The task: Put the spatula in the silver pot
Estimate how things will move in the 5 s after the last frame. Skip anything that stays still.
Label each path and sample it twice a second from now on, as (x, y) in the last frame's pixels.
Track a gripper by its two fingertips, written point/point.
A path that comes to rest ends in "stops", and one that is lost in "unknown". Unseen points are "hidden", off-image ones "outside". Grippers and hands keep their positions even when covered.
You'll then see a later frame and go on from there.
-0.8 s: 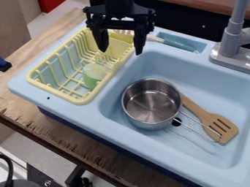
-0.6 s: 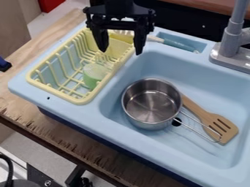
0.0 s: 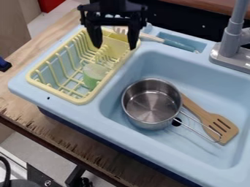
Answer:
white pasta server with teal handle: (152, 37) (152, 37) (152, 37) (152, 37) (152, 37) (152, 38) (154, 42) (148, 42) (146, 47) (167, 64) (193, 83)
black robot gripper: (98, 48)/(132, 50) (105, 36)/(138, 28) (107, 36)/(133, 25) (109, 37)/(127, 22) (109, 43)/(126, 27) (114, 43)/(126, 32) (118, 41)/(125, 34) (111, 39)/(117, 33) (106, 44)/(112, 37) (121, 61)/(128, 54) (144, 80)/(150, 73)

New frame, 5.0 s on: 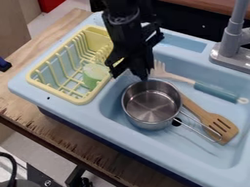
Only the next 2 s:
white pasta server with teal handle: (193, 83) (191, 104) (177, 110) (176, 112) (176, 113)
black robot gripper: (144, 80)/(150, 73) (144, 96)/(151, 89) (132, 99)/(139, 92) (126, 95)/(148, 82) (122, 92)/(153, 76)

